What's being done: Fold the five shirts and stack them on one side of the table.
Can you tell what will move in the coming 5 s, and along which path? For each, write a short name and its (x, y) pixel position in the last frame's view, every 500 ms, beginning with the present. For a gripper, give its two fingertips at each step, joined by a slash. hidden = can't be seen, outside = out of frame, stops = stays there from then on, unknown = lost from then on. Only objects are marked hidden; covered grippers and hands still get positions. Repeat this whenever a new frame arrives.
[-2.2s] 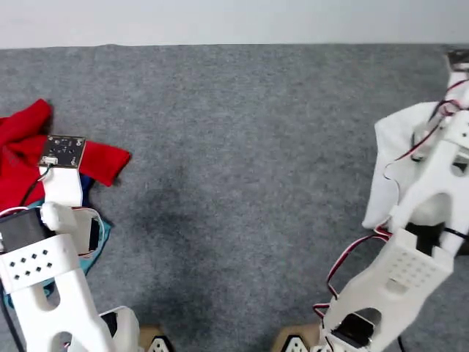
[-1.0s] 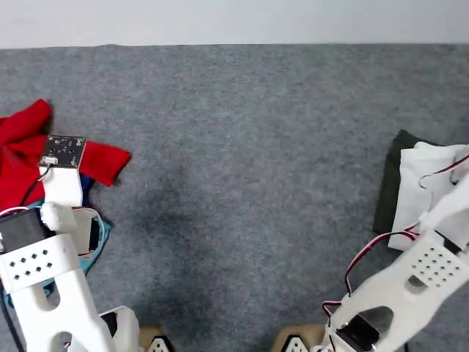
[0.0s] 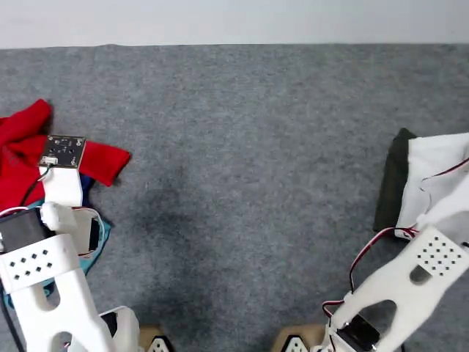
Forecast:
folded white shirt: (452, 188) (447, 193) (443, 194) stops
left gripper: (97, 238)/(88, 238) (98, 240)/(89, 240) (99, 241)/(90, 241) (99, 242)/(90, 242) (99, 242)/(90, 242) (99, 242)/(90, 242) (98, 240)/(89, 240) (92, 242)/(79, 241) (82, 250)/(61, 244) (73, 241)/(50, 233) (69, 227)/(61, 224)
right gripper: outside (462, 172)/(468, 177) (421, 163)/(429, 166) (401, 149)/(410, 150) (454, 158)/(463, 163) (428, 213)/(439, 219) (419, 217)/(431, 222) (418, 217)/(430, 223) (398, 243)/(410, 250) (381, 264)/(393, 271) (375, 271)/(387, 278)

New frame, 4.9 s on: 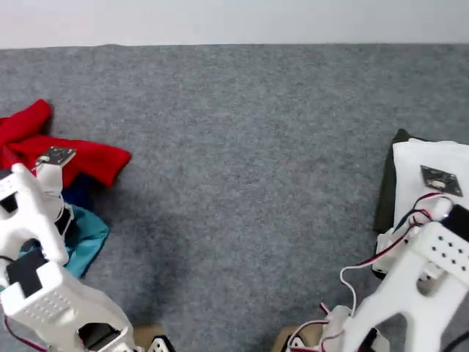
teal printed T-shirt: (50, 249) (79, 224) (156, 180) (189, 163) (158, 185) (126, 207) (114, 216) (116, 215) (117, 214) (125, 208) (162, 181)
left gripper: (64, 236)/(56, 232) (88, 193)/(79, 192) (144, 156)/(135, 152) (159, 149)/(150, 144) (114, 188)/(102, 184) (69, 226)/(54, 224) (65, 239)/(51, 238) (88, 236)/(77, 233) (112, 232)/(102, 228) (127, 197)/(119, 193) (166, 122)/(156, 117)
right gripper: (374, 272)/(387, 279) (377, 266)/(388, 273) (375, 267)/(387, 273) (364, 265)/(377, 270) (341, 260)/(353, 260) (317, 254)/(329, 250) (307, 252)/(319, 245) (307, 251)/(318, 245) (306, 251)/(318, 244) (306, 251)/(317, 244) (311, 250)/(323, 244)

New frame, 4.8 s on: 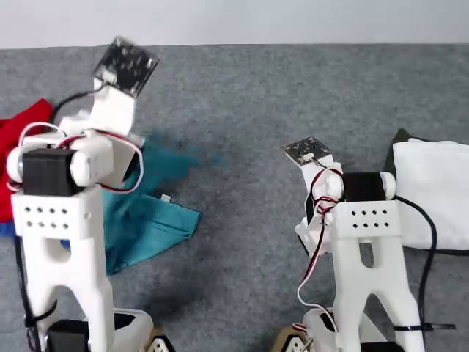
teal printed T-shirt: (133, 202) (206, 148) (187, 161) (167, 174) (151, 184) (149, 184) (149, 184) (149, 185) (149, 187) stops
left gripper: (134, 164)/(125, 159) (214, 61)/(203, 54) (160, 109)/(150, 103) (106, 157)/(97, 152) (61, 190)/(50, 186) (51, 166)/(26, 161) (31, 213)/(6, 210) (28, 235)/(2, 233) (31, 234)/(4, 232) (34, 234)/(7, 232) (38, 235)/(11, 232)
right gripper: (306, 251)/(317, 244) (318, 249)/(331, 243) (319, 249)/(332, 243) (321, 249)/(333, 243) (319, 247)/(331, 241) (305, 238)/(317, 231) (245, 213)/(258, 206) (207, 240)/(221, 233) (195, 254)/(208, 251) (207, 227)/(222, 223) (219, 201)/(236, 194)

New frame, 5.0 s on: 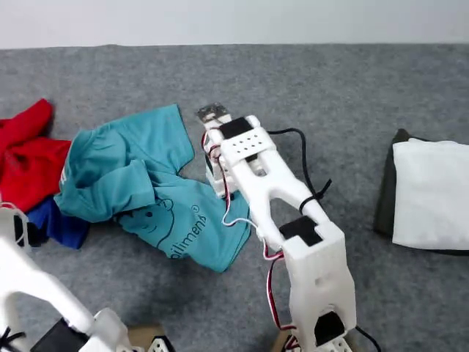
teal printed T-shirt: (150, 188) (150, 188) (150, 189) (156, 189) (169, 193) (179, 198) (184, 199) (188, 199) (198, 197) stops
left gripper: (38, 235)/(11, 232) (38, 235)/(11, 232) (38, 235)/(11, 232) (36, 219)/(11, 218) (66, 169)/(45, 171) (134, 146)/(113, 143) (175, 184)/(153, 175) (210, 235)/(187, 220) (168, 184)/(147, 175) (159, 193)/(138, 183) (155, 207)/(134, 195)
right gripper: (219, 201)/(236, 194) (223, 206)/(238, 199) (226, 210)/(237, 205) (240, 203)/(247, 198) (267, 212)/(275, 207) (290, 233)/(298, 227) (298, 231)/(305, 226) (301, 226)/(309, 221) (323, 217)/(331, 212) (327, 214)/(334, 209) (328, 212)/(336, 207)

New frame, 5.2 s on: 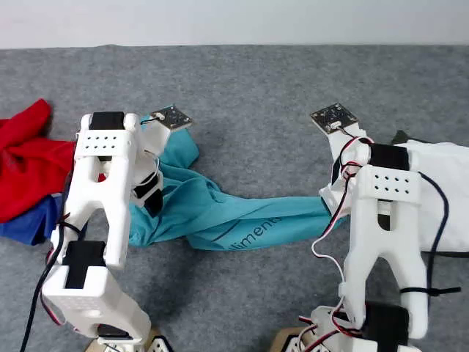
teal printed T-shirt: (198, 194) (198, 194) (198, 194) (198, 194) (201, 191) (204, 188) (207, 186) (203, 194) (205, 202) stops
left gripper: (155, 213)/(133, 201) (159, 198)/(138, 186) (154, 194)/(133, 182) (148, 189)/(128, 178) (143, 177)/(127, 168) (138, 162)/(126, 155) (133, 156)/(124, 151) (132, 190)/(120, 182) (151, 228)/(129, 215) (148, 231)/(128, 219) (142, 219)/(131, 213)
right gripper: (328, 211)/(336, 206) (328, 211)/(336, 206) (328, 211)/(336, 206) (328, 211)/(336, 205) (329, 206)/(337, 201) (331, 200)/(338, 195) (333, 194)/(340, 189) stops

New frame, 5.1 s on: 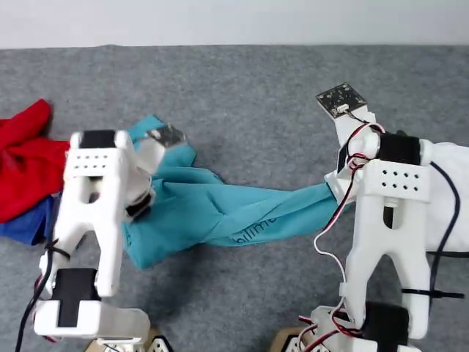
teal printed T-shirt: (204, 201) (201, 172) (197, 142) (196, 134) (199, 156) (202, 178) (224, 180) (222, 167) (214, 133) (217, 153) (221, 172)
left gripper: (141, 217)/(132, 211) (89, 151)/(81, 147) (37, 85)/(30, 84) (8, 47)/(2, 48) (15, 50)/(7, 55) (21, 52)/(13, 62) (97, 48)/(87, 43) (126, 43)/(117, 37) (106, 10)/(97, 5) (123, 82)/(115, 77) (141, 154)/(133, 148)
right gripper: (334, 194)/(341, 188) (363, 140)/(373, 136) (393, 87)/(404, 83) (405, 61)/(418, 58) (393, 77)/(405, 73) (380, 93)/(392, 88) (372, 89)/(381, 84) (356, 64)/(365, 59) (323, 20)/(331, 15) (323, 69)/(331, 64) (323, 119)/(330, 114)

